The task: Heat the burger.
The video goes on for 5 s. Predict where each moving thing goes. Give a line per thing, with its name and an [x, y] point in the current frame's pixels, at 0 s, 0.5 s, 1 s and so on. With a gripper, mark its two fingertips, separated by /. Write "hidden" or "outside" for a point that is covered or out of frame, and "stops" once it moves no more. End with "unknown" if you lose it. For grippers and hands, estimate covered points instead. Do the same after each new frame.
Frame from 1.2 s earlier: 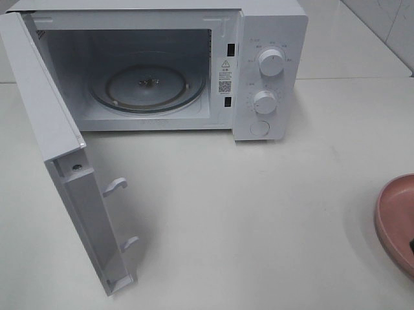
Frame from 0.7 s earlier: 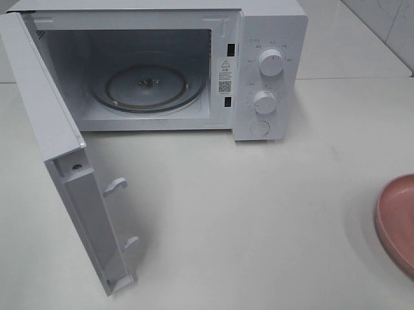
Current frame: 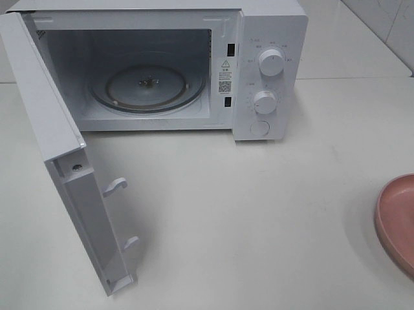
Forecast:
white microwave door: [66, 150] [66, 150] [66, 150] [66, 150] [66, 150] [66, 150] [66, 150] [77, 142] [103, 123] [122, 100] [132, 82]
left gripper: outside outside outside outside outside outside outside outside [92, 99]/[96, 132] [125, 82]/[134, 109] [175, 60]/[192, 81]

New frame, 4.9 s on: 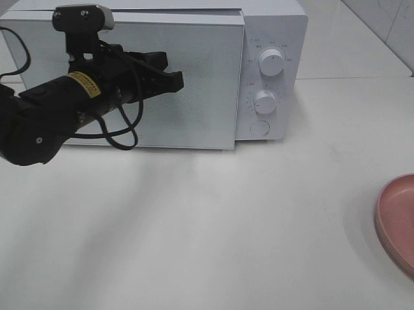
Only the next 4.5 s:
left gripper: [166, 61]/[182, 81] [201, 58]/[219, 81] [229, 84]/[242, 98] [248, 121]/[248, 142] [185, 148]/[177, 185] [44, 120]/[45, 135] outside outside outside outside

